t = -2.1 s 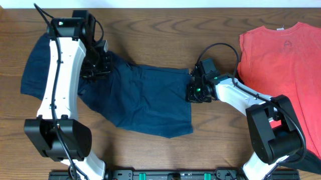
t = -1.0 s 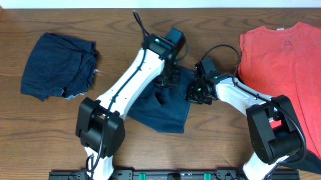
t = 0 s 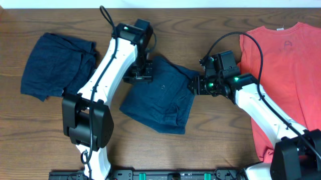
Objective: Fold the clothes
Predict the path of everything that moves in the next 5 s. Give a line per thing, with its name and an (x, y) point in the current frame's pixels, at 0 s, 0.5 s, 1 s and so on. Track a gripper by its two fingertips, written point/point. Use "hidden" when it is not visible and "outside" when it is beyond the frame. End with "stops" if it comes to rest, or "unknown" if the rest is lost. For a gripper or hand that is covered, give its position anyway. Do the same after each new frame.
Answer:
navy blue shorts: (160, 96) (160, 96) (172, 93) (173, 93) (173, 93) (174, 93) (174, 93) (174, 86) (178, 91) (182, 93) (182, 91)
robot's left gripper: (135, 82)/(148, 83) (136, 92)/(148, 93) (139, 107)/(150, 108) (139, 108)/(152, 109) (142, 96)/(155, 98) (151, 97)/(152, 98) (153, 109)/(154, 109) (148, 83)/(149, 83) (140, 70)/(142, 70) (150, 92)/(155, 92) (145, 79)/(151, 78)
robot's right gripper: (188, 86)/(199, 86) (193, 87)/(193, 87) (203, 77)/(206, 77) (182, 103)/(187, 101) (194, 111)/(196, 111) (194, 89)/(197, 89) (195, 73)/(198, 72) (188, 77)/(192, 76) (198, 96)/(199, 96) (198, 84)/(198, 83) (194, 92)/(195, 92)

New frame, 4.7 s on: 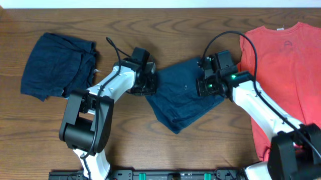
navy blue shorts: (184, 93) (180, 89) (181, 89) (184, 88) (163, 81) (107, 65) (51, 48) (51, 58) (53, 62) (58, 64) (54, 64)
robot's left gripper: (153, 90)/(153, 90) (138, 79)/(152, 76) (136, 94)/(155, 89) (158, 96)/(176, 91) (169, 98)/(171, 97) (130, 78)/(131, 77) (52, 56)/(54, 55) (44, 95)/(53, 80) (25, 65)/(25, 64) (58, 70)/(62, 67) (68, 51)/(83, 52)
robot's right gripper: (197, 87)/(198, 87) (196, 96)/(196, 96) (196, 96)/(196, 96) (196, 96)/(196, 96) (196, 96)/(196, 96) (206, 83)/(206, 83) (207, 81)/(207, 81) (207, 81)/(207, 81) (207, 80)/(207, 80) (207, 81)/(207, 81) (213, 72)/(219, 71)

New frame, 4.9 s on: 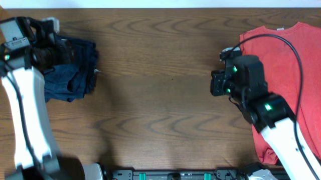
robot's left gripper: (65, 50)/(75, 49) (70, 83)/(102, 91) (69, 86)/(102, 94) (69, 86)/(102, 94) (69, 86)/(102, 95) (69, 86)/(102, 95) (69, 86)/(102, 95) (67, 84)/(101, 94) (71, 87)/(105, 96) (84, 96)/(114, 103) (92, 98)/(119, 103)
robot's right gripper: (212, 73)/(213, 73) (216, 78)/(245, 74) (217, 93)/(246, 89) (242, 84)/(273, 85) (242, 98)/(268, 101) (237, 99)/(262, 101) (234, 99)/(260, 100) stops

